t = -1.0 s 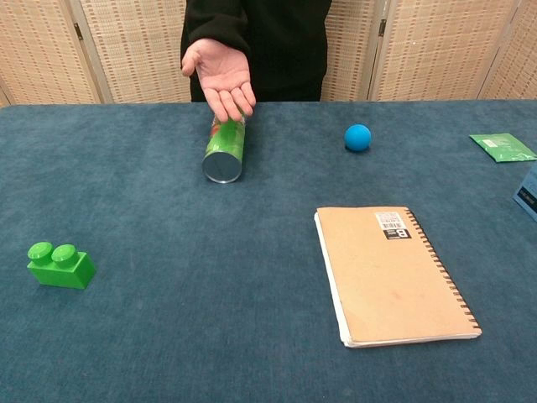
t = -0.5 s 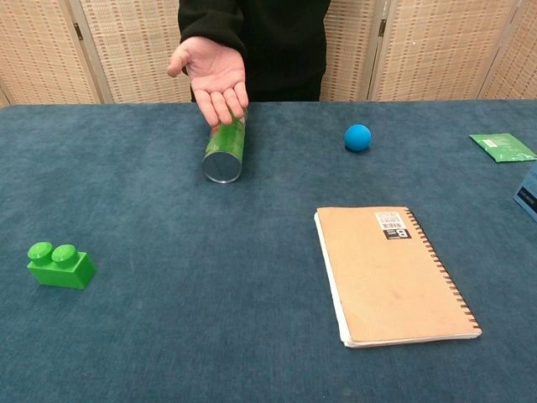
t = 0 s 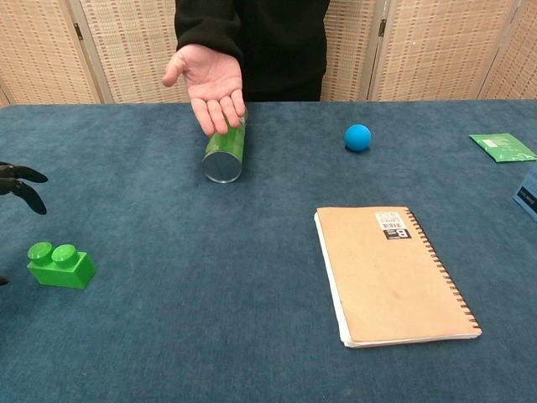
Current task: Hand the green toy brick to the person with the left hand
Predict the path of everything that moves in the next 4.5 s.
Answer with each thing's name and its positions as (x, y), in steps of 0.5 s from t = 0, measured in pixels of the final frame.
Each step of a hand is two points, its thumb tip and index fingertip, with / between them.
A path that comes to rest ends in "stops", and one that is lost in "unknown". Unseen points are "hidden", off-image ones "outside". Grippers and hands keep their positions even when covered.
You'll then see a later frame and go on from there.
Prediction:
green toy brick: (62, 267) (62, 267) (60, 265) (53, 221) (79, 125) (198, 52) (244, 54) (237, 68) (228, 73) (224, 71)
black and silver robot hand: (8, 281)/(44, 212) (51, 270)/(68, 230) (53, 273)/(53, 247) (55, 231)/(45, 206) (81, 136)/(68, 105) (202, 58)/(192, 33) (249, 60)/(240, 36) (239, 91)/(255, 35) (190, 98)/(189, 12) (112, 120)/(113, 11)
human hand: (166, 84)/(209, 134) (162, 91)/(206, 140) (164, 93)/(207, 141) (162, 94)/(204, 142) (162, 95)/(206, 142) (161, 91)/(207, 136) (184, 86)/(235, 122) (192, 90)/(228, 109) (197, 93)/(224, 105) (197, 94)/(222, 104)

